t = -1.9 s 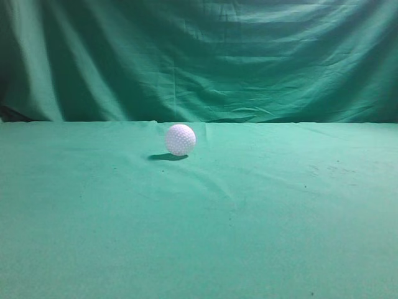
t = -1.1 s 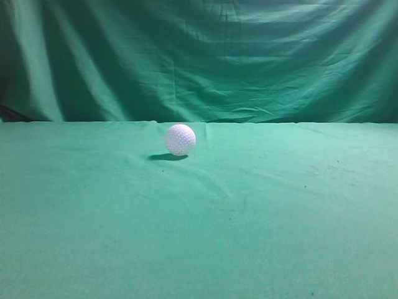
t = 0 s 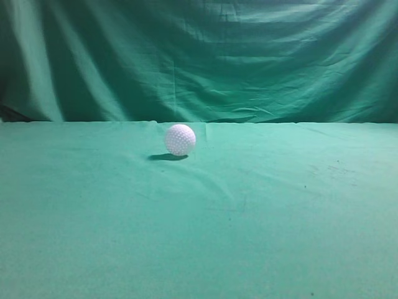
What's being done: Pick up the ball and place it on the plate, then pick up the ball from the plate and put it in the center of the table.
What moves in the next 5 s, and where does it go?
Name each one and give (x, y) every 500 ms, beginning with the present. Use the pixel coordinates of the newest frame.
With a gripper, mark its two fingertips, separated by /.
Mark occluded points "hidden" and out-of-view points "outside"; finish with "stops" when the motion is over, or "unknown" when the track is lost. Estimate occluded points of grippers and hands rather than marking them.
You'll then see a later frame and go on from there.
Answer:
white dimpled ball: (180, 140) (180, 140) (180, 140) (180, 140) (180, 140) (180, 140) (180, 140) (176, 126) (163, 76) (93, 26) hidden
left gripper: outside outside outside (123, 72)/(132, 67) (143, 93)/(162, 87) (163, 119)/(199, 112) (169, 144)/(200, 139) (160, 134)/(189, 133) (150, 89)/(176, 82) (145, 64)/(169, 54) outside

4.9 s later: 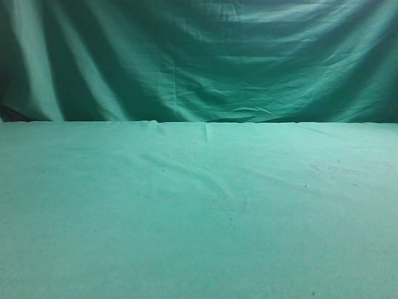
white dimpled ball: hidden hidden hidden hidden (72, 145) (123, 149) (215, 155) (287, 160) (323, 161) (336, 161) (338, 161)

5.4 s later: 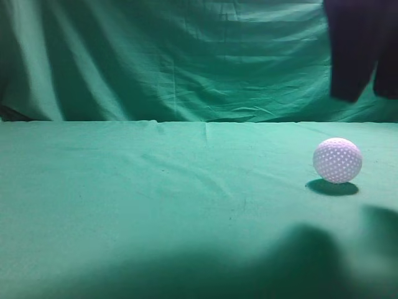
white dimpled ball: (338, 161) (338, 161) (317, 134) (262, 101) (199, 107) (194, 132) (192, 135) stops
right gripper: (346, 99)/(387, 97) (312, 153)/(379, 144) (291, 141)/(343, 133) (242, 105)/(278, 101) (184, 110)/(214, 109) (176, 124)/(212, 121) outside outside outside outside outside

